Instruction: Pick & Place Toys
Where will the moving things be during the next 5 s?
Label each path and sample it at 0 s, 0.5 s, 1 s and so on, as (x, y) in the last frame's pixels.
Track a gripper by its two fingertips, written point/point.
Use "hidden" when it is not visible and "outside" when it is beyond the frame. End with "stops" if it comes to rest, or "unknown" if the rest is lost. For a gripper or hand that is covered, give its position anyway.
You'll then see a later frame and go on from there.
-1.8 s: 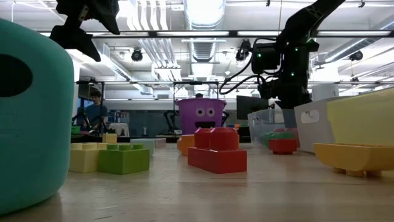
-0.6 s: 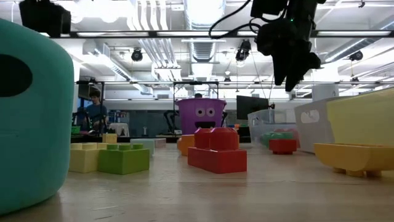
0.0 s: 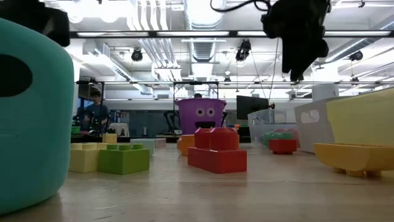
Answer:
teal foam die: (18, 116) (18, 116) (18, 116) (18, 115) (24, 97) (36, 69) (47, 40) (95, 25) (152, 14) (199, 5) (205, 3)
robot's left gripper: (31, 44)/outside outside outside outside outside outside (6, 55)/outside outside outside outside outside
robot's right gripper: (286, 73)/(294, 80) (301, 51)/(306, 62) (304, 49)/(310, 61) (298, 44)/(304, 58) (298, 44)/(304, 58) (291, 33)/(296, 51) outside outside outside outside outside

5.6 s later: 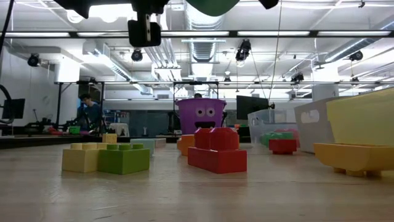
teal foam die: (212, 1) (208, 1) (207, 1) (207, 2) (208, 3) (227, 44) (260, 102) (270, 88) (288, 71) (314, 76) (339, 81)
robot's left gripper: outside outside outside (194, 3)/outside (185, 20)/outside (126, 94)/(150, 51) (114, 94)/(137, 51) (111, 94)/(133, 52) (110, 95)/(131, 54) stops
robot's right gripper: outside outside outside outside outside (244, 24)/(244, 25) (265, 75)/(265, 75) (267, 55)/(267, 55) (288, 36)/(288, 36) (316, 37)/(316, 37) (335, 59)/(335, 59)

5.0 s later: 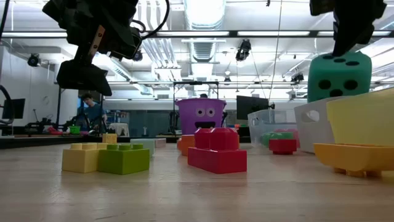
teal foam die: (339, 81) (337, 95) (335, 106) (333, 114) (332, 120) stops
robot's left gripper: (108, 95)/(129, 52) (108, 95)/(129, 52) (108, 95)/(129, 52) (108, 95)/(129, 52) (108, 95)/(129, 52) (108, 95)/(129, 52) (107, 94)/(127, 51) (107, 94)/(127, 51) (106, 100)/(128, 61) (107, 104)/(121, 82) (115, 108)/(125, 91)
robot's right gripper: (335, 59)/(335, 59) (337, 69)/(337, 69) (329, 81)/(329, 81) (334, 95)/(334, 95) (337, 100)/(337, 100) (341, 101)/(341, 101) (350, 95)/(347, 95) (357, 99)/(340, 96) (355, 84)/(338, 84) (333, 18)/(321, 36) outside/(307, 6)

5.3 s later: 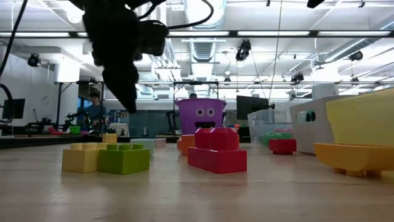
pale blue block: (142, 147) (142, 147) (142, 148) (142, 146) (140, 135) hidden hidden hidden hidden hidden hidden
robot's left gripper: (133, 112)/(133, 100) (141, 128)/(135, 123) (144, 143)/(133, 144) (146, 149)/(138, 153) (140, 150)/(136, 150) outside outside outside outside outside outside
robot's right gripper: outside/(310, 8) outside/(297, 4) outside/(296, 8) outside/(297, 12) outside/(295, 11) outside outside outside outside outside outside

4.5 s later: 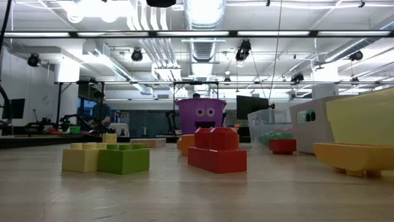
pale blue block: hidden hidden hidden hidden (269, 64) (279, 112) (270, 116) (273, 123) (274, 126) stops
robot's left gripper: outside outside outside (159, 51)/(163, 4) (128, 88)/(144, 54) (112, 95)/(140, 75) (106, 83)/(136, 69) (106, 91)/(135, 81) (103, 110)/(128, 107) (101, 123)/(120, 125) (102, 135)/(121, 137)
robot's right gripper: outside outside outside outside (267, 61)/(271, 63) (277, 108)/(279, 109) (264, 113)/(267, 114) (271, 125)/(274, 125) stops

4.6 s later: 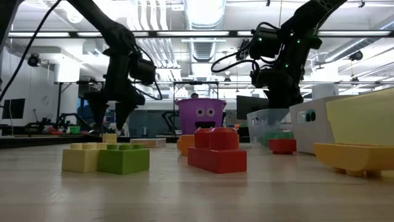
small yellow block: (110, 140) (110, 140) (109, 140) (109, 140) (109, 140) (108, 140) (112, 133) (136, 97) (159, 61) (176, 29) (187, 1)
robot's left gripper: (98, 126)/(117, 129) (100, 137)/(117, 140) (106, 138)/(116, 139) (100, 142)/(107, 143) (101, 143)/(107, 144) (104, 143)/(113, 144) (107, 143)/(111, 144) (104, 137)/(109, 136) (140, 89)/(144, 86) (192, 10)/(194, 2) (194, 2)/outside
robot's right gripper: (271, 124)/(273, 125) (271, 124)/(273, 125) (271, 120)/(272, 121) (274, 119)/(276, 121) (278, 121)/(281, 122) (278, 121)/(281, 122) (278, 121)/(281, 122) (287, 113)/(289, 116) (270, 66)/(270, 73) outside/(243, 6) outside

